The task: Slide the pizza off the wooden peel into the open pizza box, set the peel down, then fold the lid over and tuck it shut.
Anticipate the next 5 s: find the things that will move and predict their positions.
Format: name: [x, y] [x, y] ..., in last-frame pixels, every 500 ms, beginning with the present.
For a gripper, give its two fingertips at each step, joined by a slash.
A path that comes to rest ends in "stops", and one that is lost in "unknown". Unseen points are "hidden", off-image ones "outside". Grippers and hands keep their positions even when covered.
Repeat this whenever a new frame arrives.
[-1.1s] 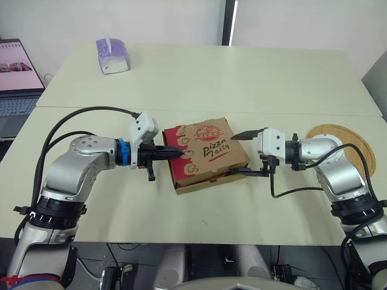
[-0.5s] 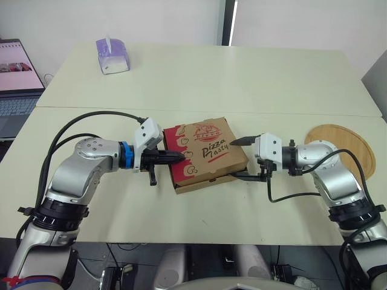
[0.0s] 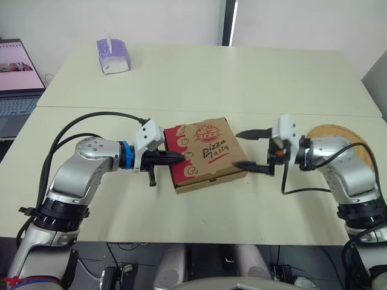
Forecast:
left gripper: [185, 157]/[185, 159] [185, 157]/[185, 159] [185, 158]/[185, 159] [184, 158]/[184, 159] [173, 162]/[173, 163] [175, 168]/[175, 170] [178, 170]/[178, 171] [181, 170]/[181, 172] [183, 171]/[183, 173] [166, 159]/[166, 161] [176, 162]/[176, 164]
right gripper: [235, 135]/[233, 164] [256, 147]/[256, 148] [246, 160]/[247, 165] [240, 153]/[241, 156] [237, 158]/[237, 160] [236, 160]/[236, 161] [237, 161]/[237, 163] [237, 162]/[237, 164] [238, 164]/[238, 166] [242, 149]/[242, 151] [246, 154]/[246, 156]

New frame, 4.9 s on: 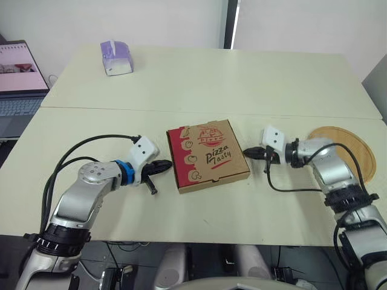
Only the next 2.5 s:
brown and red cardboard pizza box: [207, 156] [225, 158] [233, 156] [229, 157] stops
left gripper: [172, 163]/[172, 164] [190, 159]/[190, 161] [198, 158]/[198, 159] [191, 152]/[191, 154] [168, 133]/[171, 139] [152, 117]/[164, 140]
right gripper: [243, 152]/[243, 153] [259, 164]/[259, 167] [267, 161]/[267, 163] [268, 162]/[268, 164] [283, 144]/[281, 151] [292, 120]/[282, 144]

